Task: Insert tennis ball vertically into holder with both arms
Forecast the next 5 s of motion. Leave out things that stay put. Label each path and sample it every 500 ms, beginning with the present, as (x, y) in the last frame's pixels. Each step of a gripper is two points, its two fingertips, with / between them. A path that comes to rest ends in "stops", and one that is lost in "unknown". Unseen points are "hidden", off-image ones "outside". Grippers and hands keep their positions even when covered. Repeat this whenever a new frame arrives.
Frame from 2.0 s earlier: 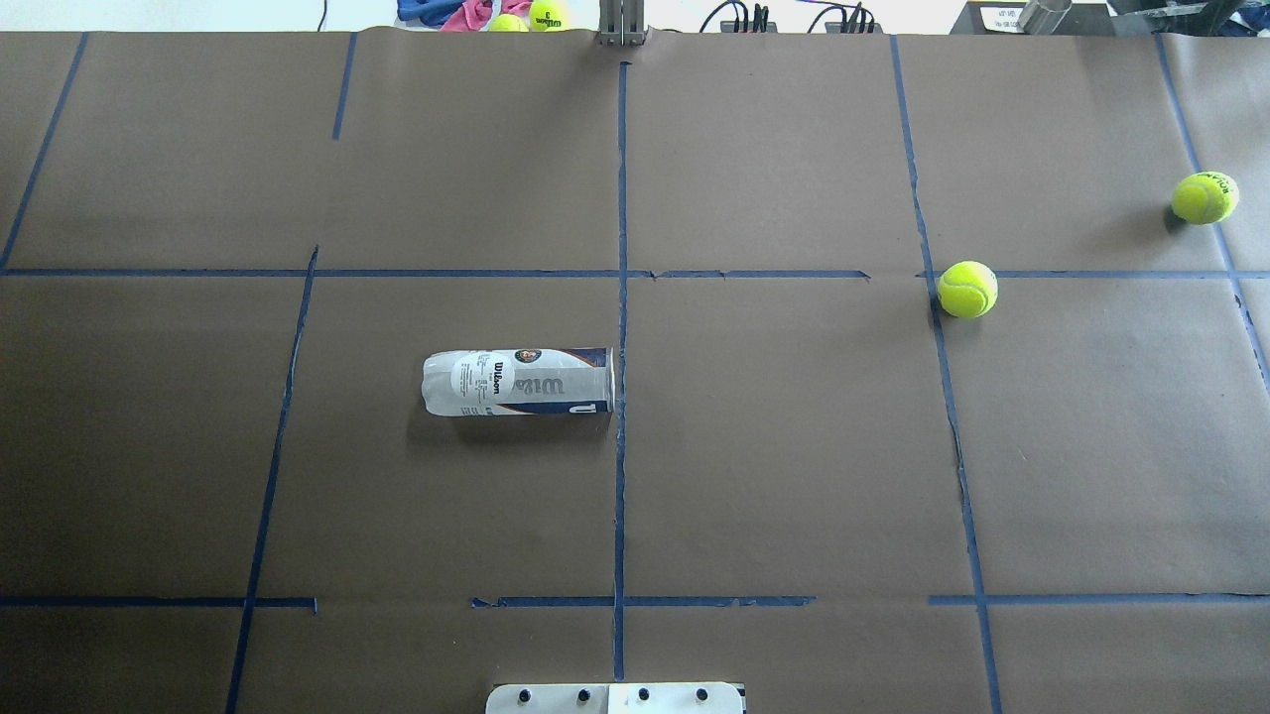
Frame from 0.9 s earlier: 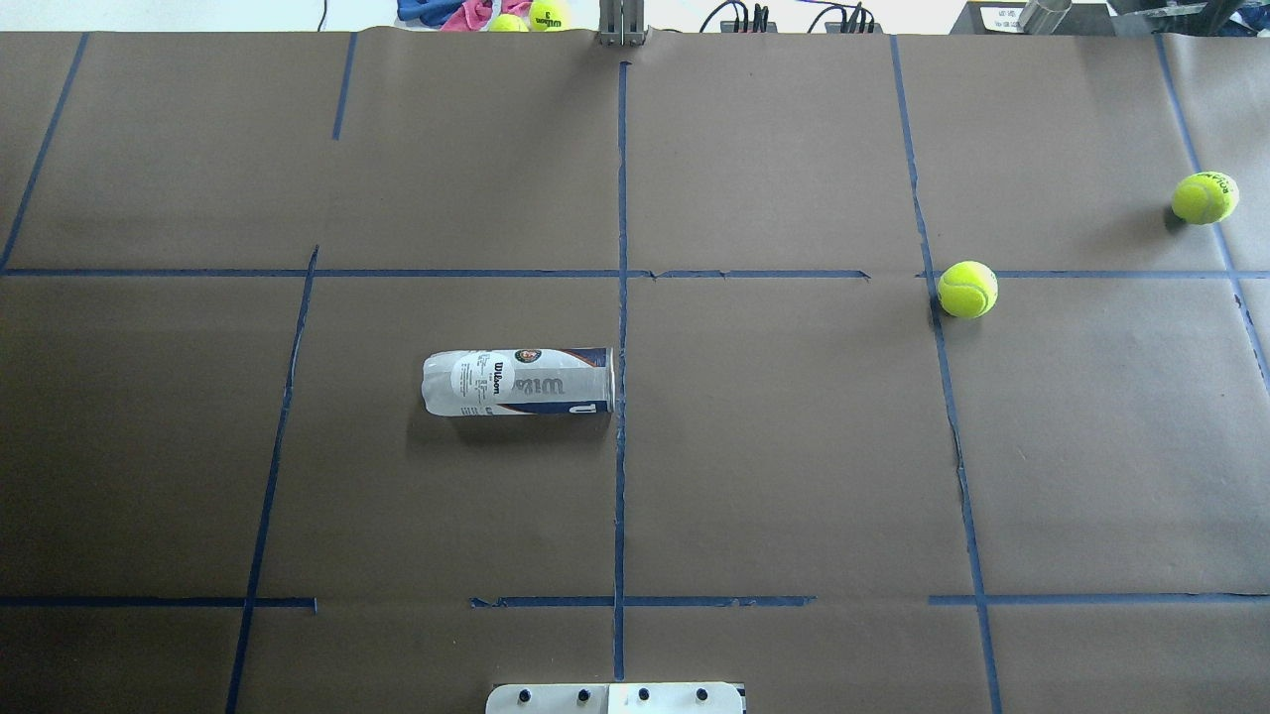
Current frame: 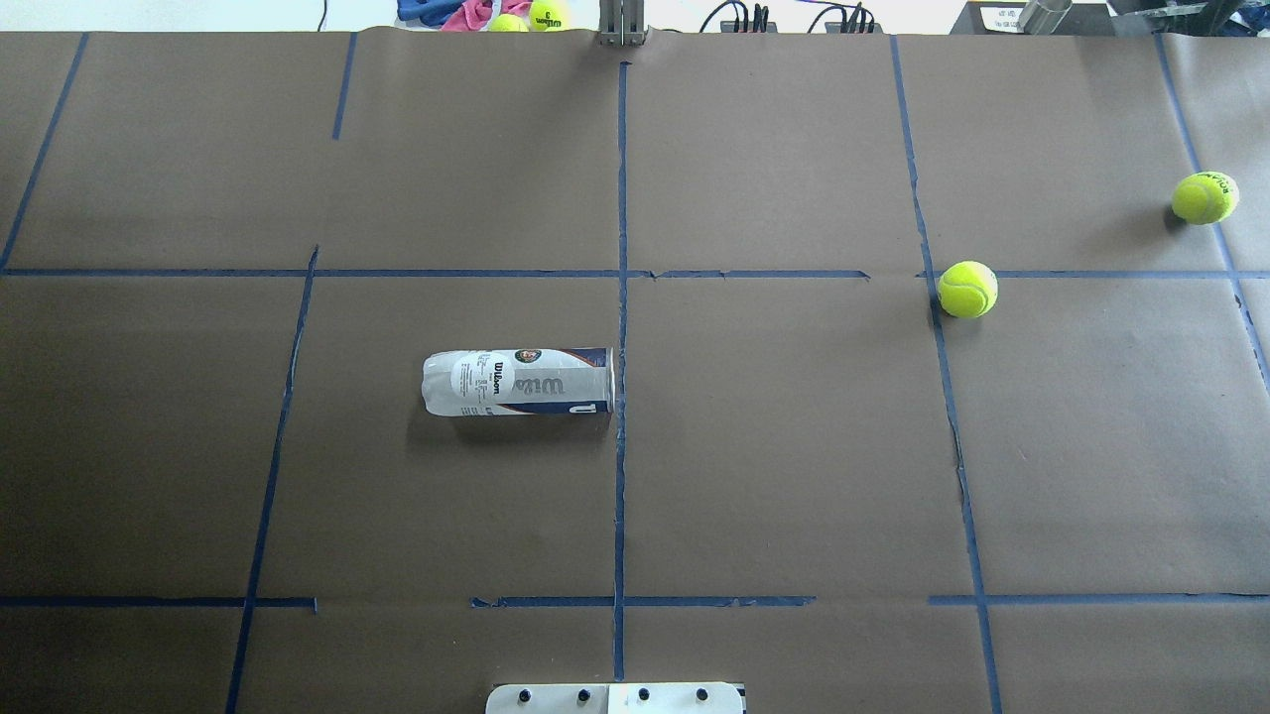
robot's left gripper: outside outside (102, 201)/(149, 251) (341, 244)/(381, 307) (490, 288)/(520, 362) (569, 284)/(587, 361) (594, 317)/(597, 395) (596, 338)/(594, 414) (588, 343)/(589, 418) stops

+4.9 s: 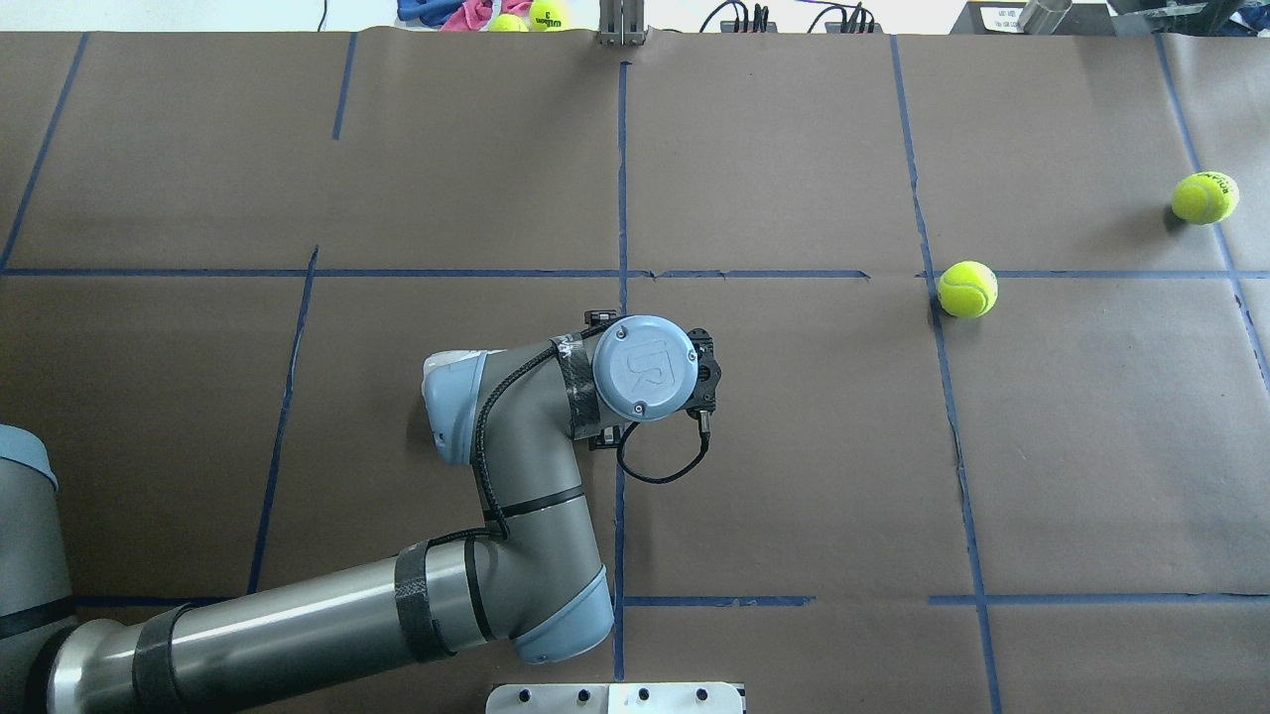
clear Wilson tennis ball can: (518, 383) (518, 383) (524, 381) (558, 365) (623, 321) (674, 291) (675, 306) (657, 321) (638, 335) (624, 348) (629, 353)
robot's left gripper: (588, 347)/(590, 419) (580, 346)/(582, 414) (578, 348)/(580, 413) (614, 326)/(622, 382) (664, 251)/(691, 307) (694, 215)/(738, 268) (675, 247)/(728, 296) (633, 265)/(685, 307) (612, 275)/(663, 317) (617, 290)/(666, 334) (620, 293)/(670, 337)
robot's right gripper: outside outside outside outside outside (1234, 273)/outside (1153, 232)/(1214, 211) (1116, 219)/(1176, 200) (1025, 228)/(1093, 207) (986, 255)/(1053, 232) (958, 270)/(1024, 246)

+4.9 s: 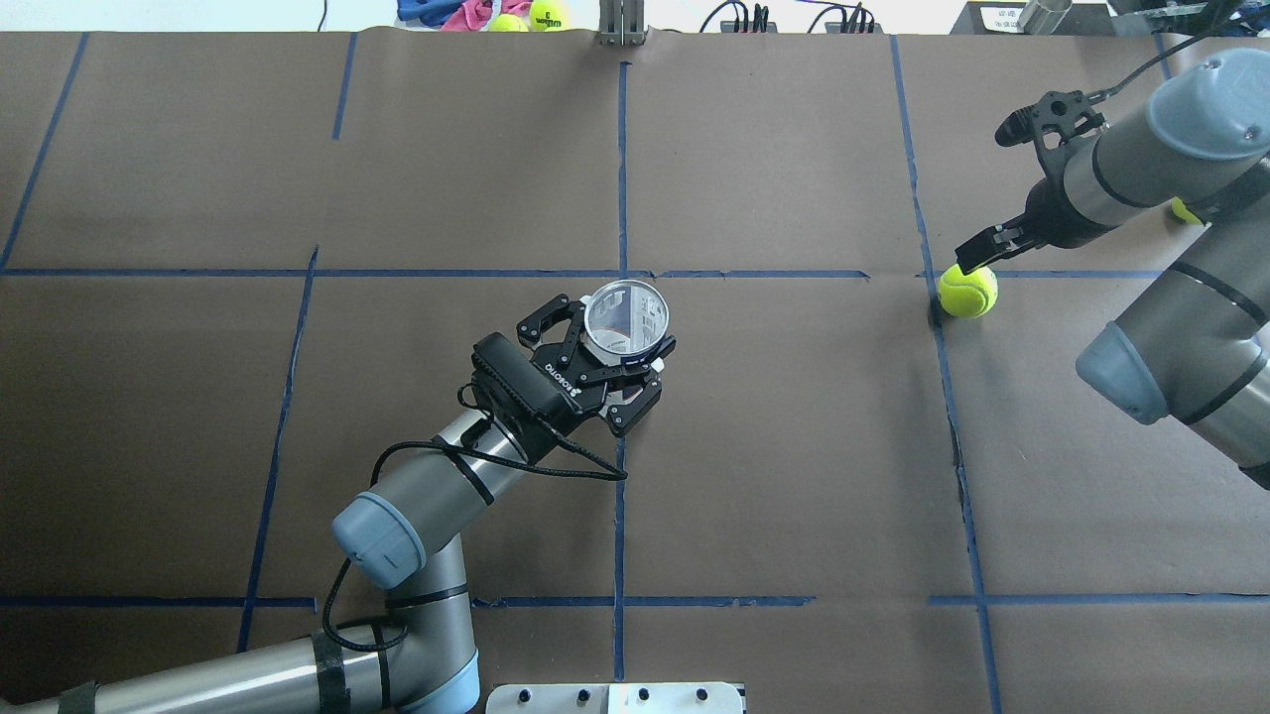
yellow tennis ball: (966, 290) (966, 290) (949, 270) (932, 249) (805, 262) (671, 278) (646, 299) (633, 320) (631, 337) (631, 376) (631, 385)
robot's right gripper: (961, 267)/(1027, 243) (941, 298)/(1003, 274) (928, 307)/(983, 285) (901, 263)/(946, 247) (775, 234)/(829, 233) (631, 261)/(693, 275) (588, 298)/(652, 311) (590, 309)/(653, 320) (581, 312)/(661, 327) (607, 290)/(692, 307) (807, 241)/(884, 245)

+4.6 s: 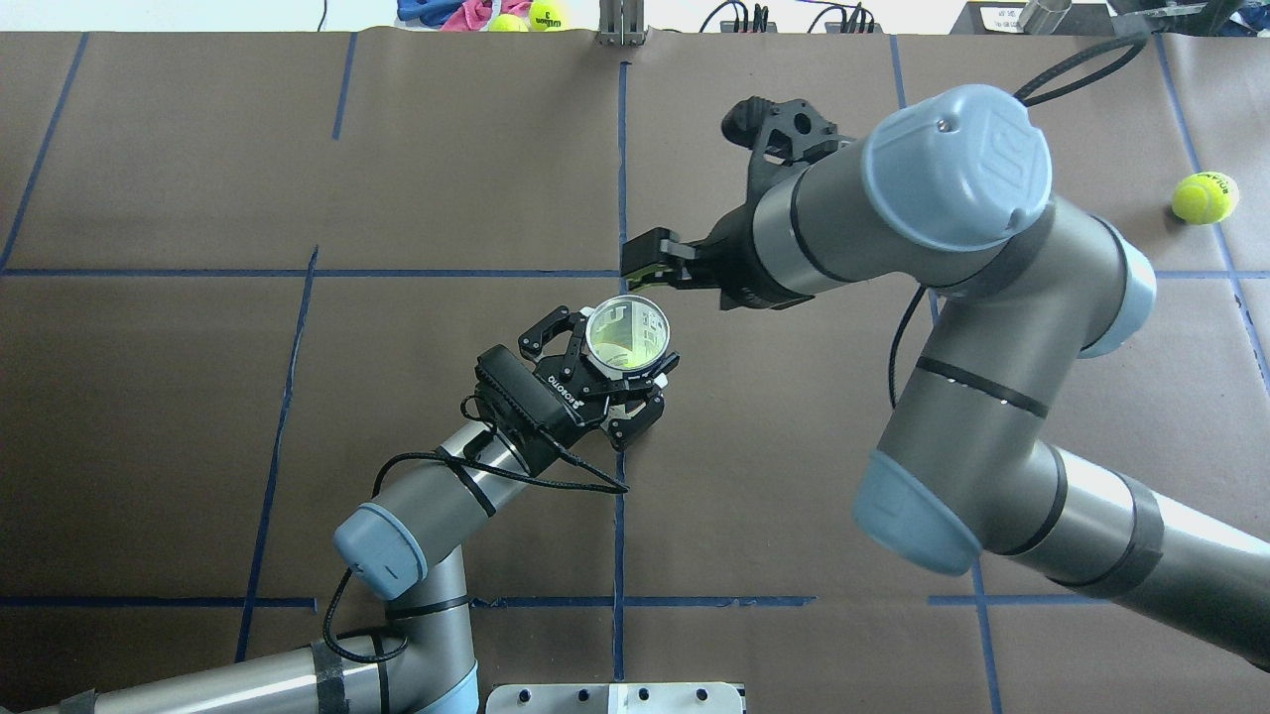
yellow tennis ball with logo: (1204, 196) (1204, 196) (1204, 196) (1204, 196) (1204, 196) (1204, 196) (1204, 196) (1197, 180) (1141, 127) (959, 190) (747, 284)
robot's right gripper: (635, 280)/(718, 296) (858, 237)/(935, 237) (1091, 226)/(1172, 207) (1172, 195)/(1251, 175) (1191, 190)/(1268, 168) (1173, 200)/(1249, 176) (1164, 221)/(1235, 196) (1172, 204)/(1222, 183) (1122, 133)/(1176, 112) (911, 209)/(972, 208) (689, 301)/(755, 315)

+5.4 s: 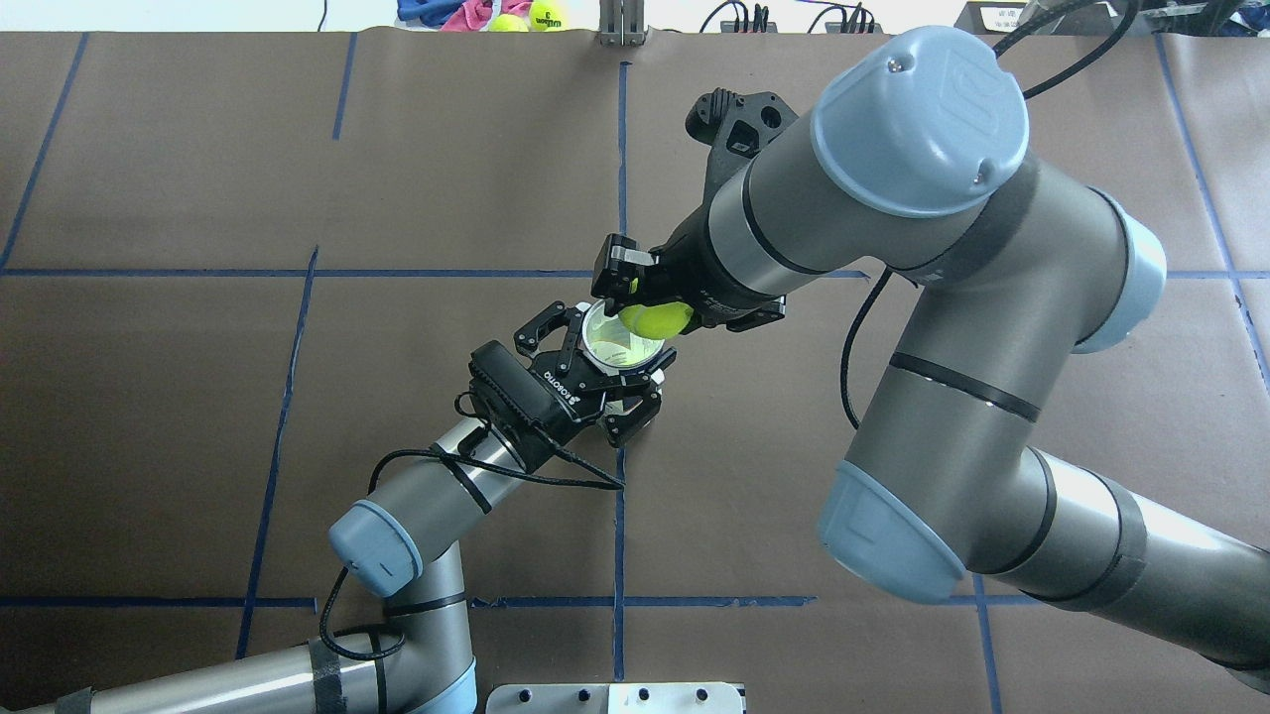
yellow tennis ball with logo: (657, 303) (641, 296) (630, 330) (631, 361) stops
robot's left gripper: (616, 299)/(671, 349) (620, 300)/(675, 350) (621, 300)/(676, 350) (620, 300)/(675, 351) (619, 291)/(682, 348) (628, 268)/(697, 329) (600, 188)/(677, 247) (494, 111)/(571, 156) (368, 131)/(436, 171) (235, 133)/(304, 165) (78, 141)/(154, 160)
robot's right gripper: (612, 306)/(677, 321) (599, 298)/(662, 313) (575, 301)/(659, 321) (576, 288)/(667, 311) (631, 230)/(722, 259) (667, 198)/(756, 229) (820, 164)/(905, 183) (988, 123)/(1069, 122) (1138, 96)/(1216, 85) (1206, 91)/outside (1262, 133)/outside

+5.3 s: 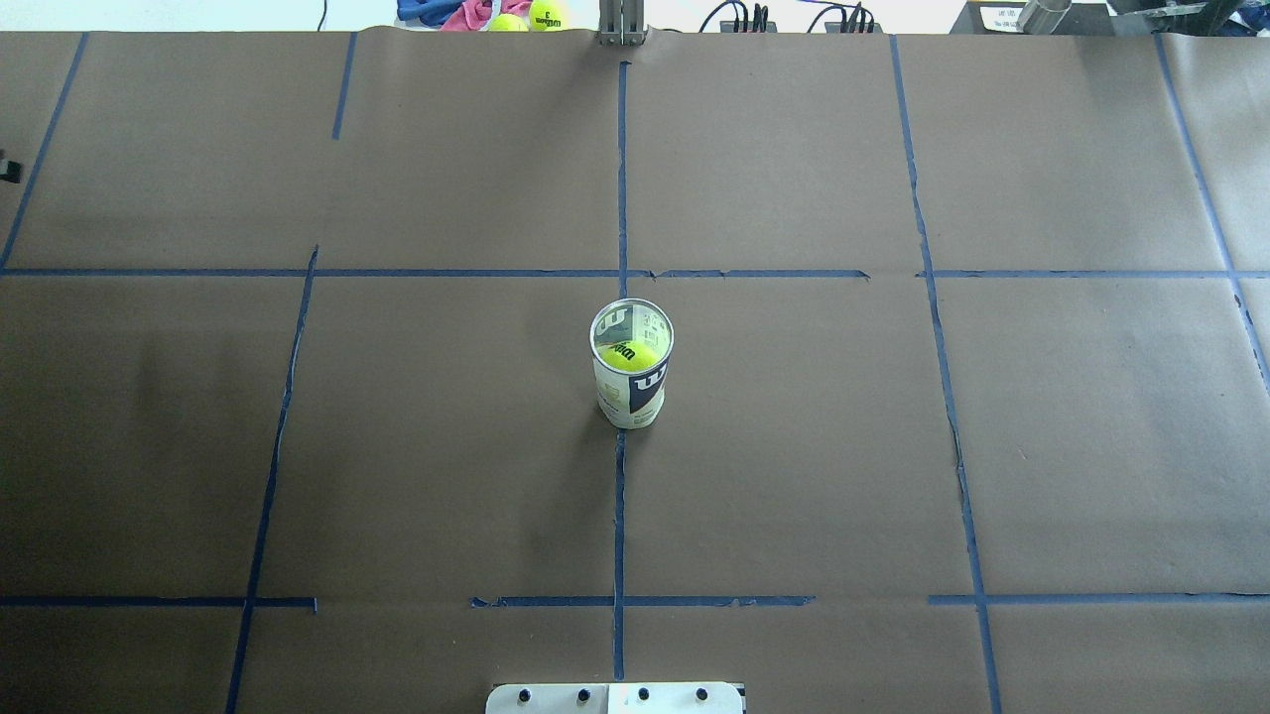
robot's left gripper: outside/(19, 175) outside outside outside outside outside outside outside outside stops

